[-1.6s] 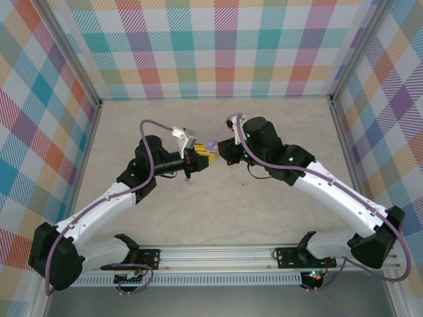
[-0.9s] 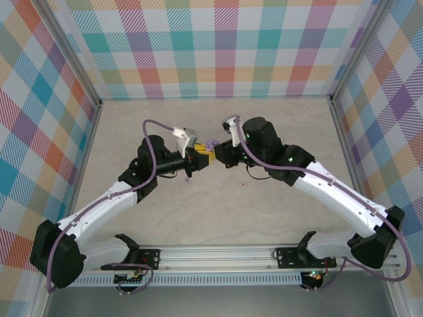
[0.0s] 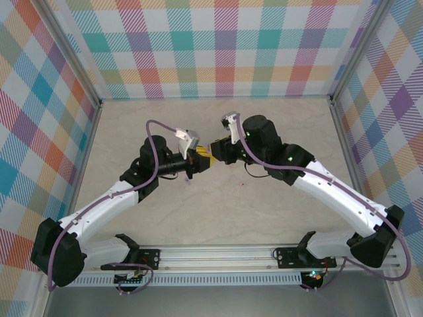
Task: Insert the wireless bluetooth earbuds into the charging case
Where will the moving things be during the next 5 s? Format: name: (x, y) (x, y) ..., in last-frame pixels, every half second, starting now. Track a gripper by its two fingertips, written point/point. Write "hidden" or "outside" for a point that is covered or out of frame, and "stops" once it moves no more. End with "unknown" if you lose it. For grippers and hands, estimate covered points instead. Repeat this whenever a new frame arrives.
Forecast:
purple charging case: (213, 147) (194, 137) (176, 126) (165, 122) (158, 122) (154, 122) (154, 122) (154, 122) (155, 123) (168, 131) (189, 149)
purple earbud: hidden hidden (167, 122) (163, 122) (156, 122) (152, 122) (152, 122) (152, 122) (153, 123) (166, 130) (187, 148)
robot's left gripper: (213, 154)/(215, 157) (199, 143)/(201, 146) (173, 126)/(176, 127) (161, 126)/(164, 127) (154, 127)/(158, 128) (154, 127)/(158, 129) (154, 127)/(158, 129) (154, 128)/(158, 129) (155, 128)/(159, 129) (165, 132)/(168, 133) (189, 155)/(193, 155)
robot's right gripper: (211, 145)/(216, 143) (231, 144)/(238, 142) (211, 168)/(217, 167) (184, 174)/(193, 172) (181, 180)/(190, 176) (183, 182)/(190, 178) (186, 181)/(190, 178) (197, 177)/(201, 175) (223, 174)/(227, 172) (223, 175)/(227, 174) (229, 168)/(233, 169)

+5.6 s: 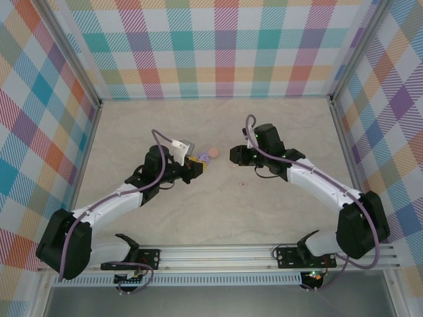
purple charging case: (204, 158) (211, 161) (213, 159) (212, 157) (212, 156) (212, 155) (214, 154) stops
purple earbud: (202, 158) (209, 161) (211, 160) (211, 158) (211, 156) (211, 156) (212, 154) stops
robot's left gripper: (202, 162)/(205, 164) (210, 165)/(212, 168) (212, 159)/(214, 163) (212, 160)/(215, 164) (212, 160)/(215, 163) (213, 159)/(215, 163) (215, 157)/(217, 160) stops
robot's right gripper: (230, 155)/(234, 155) (229, 146)/(232, 145) (221, 148)/(224, 147) (216, 151)/(220, 149) (215, 151)/(219, 150) (215, 150)/(219, 149) (215, 150)/(219, 149) (217, 148)/(221, 147) stops

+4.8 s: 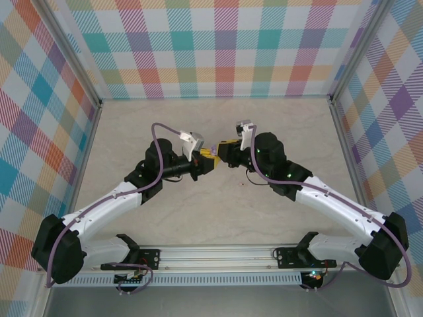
purple charging case: (215, 151) (215, 151) (215, 151) (215, 150) (215, 149) (217, 150) (220, 153) (218, 152) (211, 146) (203, 141) hidden
robot's left gripper: (217, 156)/(219, 159) (217, 156)/(219, 158) (216, 155)/(218, 157) (216, 155)/(218, 157) (214, 154)/(216, 157) (216, 155)/(218, 158) (220, 159)/(221, 163) (221, 159)/(223, 162) (223, 158)/(224, 161) (205, 146)/(208, 147) (189, 150)/(193, 149)
robot's right gripper: (217, 145)/(221, 144) (217, 145)/(221, 144) (216, 146)/(220, 145) (214, 147)/(223, 145) (232, 141)/(242, 140) (230, 150)/(234, 150) (225, 150)/(227, 149) (226, 150)/(228, 149) (230, 149)/(232, 148) (244, 150)/(249, 150) (245, 154)/(251, 154)

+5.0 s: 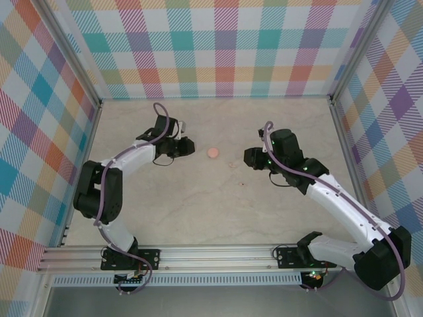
robot's left gripper: (189, 150)/(193, 149) (187, 157)/(190, 156) (181, 160)/(192, 157) (182, 150)/(194, 148) (198, 149)/(206, 146) (205, 148)/(212, 146) (208, 153)/(214, 151) (210, 154)/(215, 152) (212, 154)/(216, 152) stops
robot's right gripper: (245, 154)/(251, 154) (244, 154)/(250, 154) (243, 155)/(249, 155) (230, 158)/(237, 158) (221, 156)/(226, 158) (218, 154)/(222, 156) (217, 152)/(220, 154) (217, 151)/(220, 153) (218, 151)/(221, 152) (219, 150)/(222, 152) (225, 151)/(229, 154)

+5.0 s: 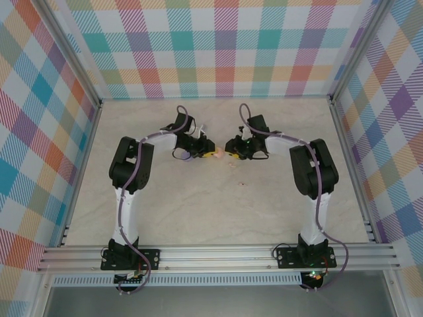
pink charging case: (218, 153) (219, 148) (219, 142) (219, 137) (220, 137) (223, 137) (223, 136) (224, 134) (226, 131) (225, 132) (223, 137)
robot's left gripper: (215, 153)/(217, 152) (215, 149)/(217, 147) (215, 144)/(217, 143) (215, 137)/(217, 136) (216, 138)/(217, 137) (219, 137)/(221, 137) (219, 138)/(222, 137) (222, 139)/(225, 138) (224, 138)/(225, 137) (223, 140)/(224, 142) (220, 137)/(221, 140)
robot's right gripper: (225, 151)/(230, 154) (229, 146)/(233, 149) (225, 146)/(229, 151) (225, 139)/(228, 144) (224, 137)/(227, 140) (224, 137)/(226, 141) (225, 137)/(226, 139) (226, 136)/(226, 137) (226, 136)/(228, 139) (235, 133)/(242, 131) (227, 147)/(235, 141)

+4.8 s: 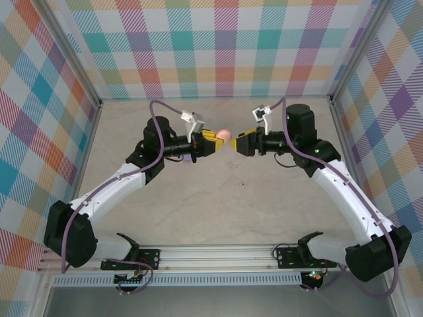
robot's left gripper: (221, 139)/(222, 142) (220, 140)/(221, 143) (221, 143)/(222, 146) (222, 147)/(223, 151) (219, 144)/(220, 147) stops
robot's right gripper: (231, 142)/(239, 137) (228, 146)/(237, 140) (229, 143)/(239, 138) (238, 134)/(250, 130) (247, 150)/(261, 150) (241, 154)/(253, 154) (239, 139)/(246, 139) (228, 138)/(232, 138) (221, 138)/(223, 138) stops

